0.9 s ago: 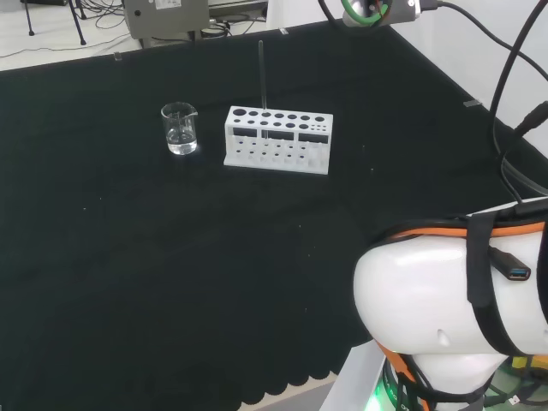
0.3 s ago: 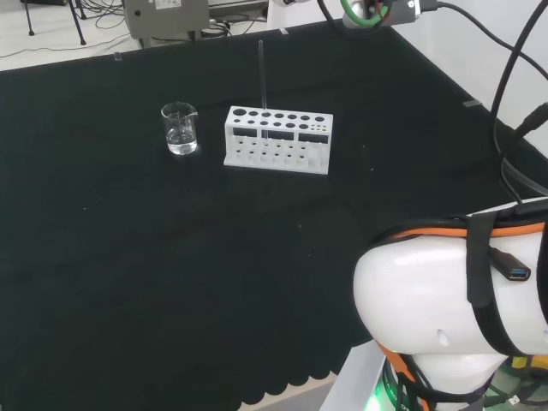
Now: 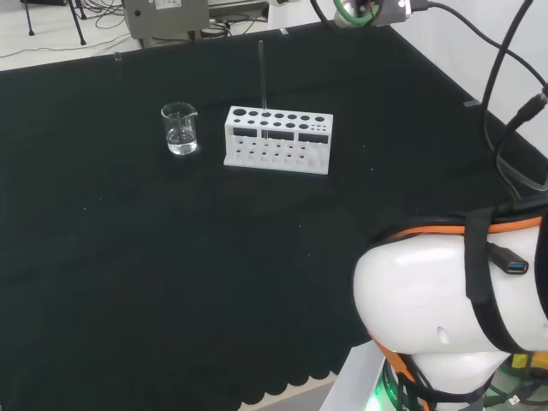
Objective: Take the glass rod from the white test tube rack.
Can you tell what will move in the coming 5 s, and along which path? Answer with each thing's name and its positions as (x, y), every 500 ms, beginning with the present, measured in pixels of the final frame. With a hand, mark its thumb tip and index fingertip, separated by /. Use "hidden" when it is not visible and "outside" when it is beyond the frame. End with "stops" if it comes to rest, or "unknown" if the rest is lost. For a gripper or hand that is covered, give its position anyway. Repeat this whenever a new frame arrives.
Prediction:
robot's hand: outside outside outside outside outside outside outside outside outside outside (250, 15)

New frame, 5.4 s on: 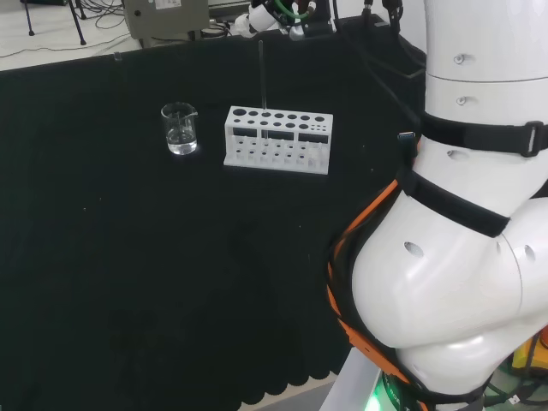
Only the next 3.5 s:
clear glass rod: (264, 92) (264, 92) (264, 92) (264, 92) (266, 92) (268, 87) (269, 69) (281, 51)
five-fingered robot hand: (255, 23)/(244, 32) (256, 30)/(245, 39) (257, 36)/(247, 45) (261, 45)/(252, 52) (266, 52)/(259, 59) (269, 45)/(261, 50) (270, 27)/(263, 30) (274, 11)/(266, 13)

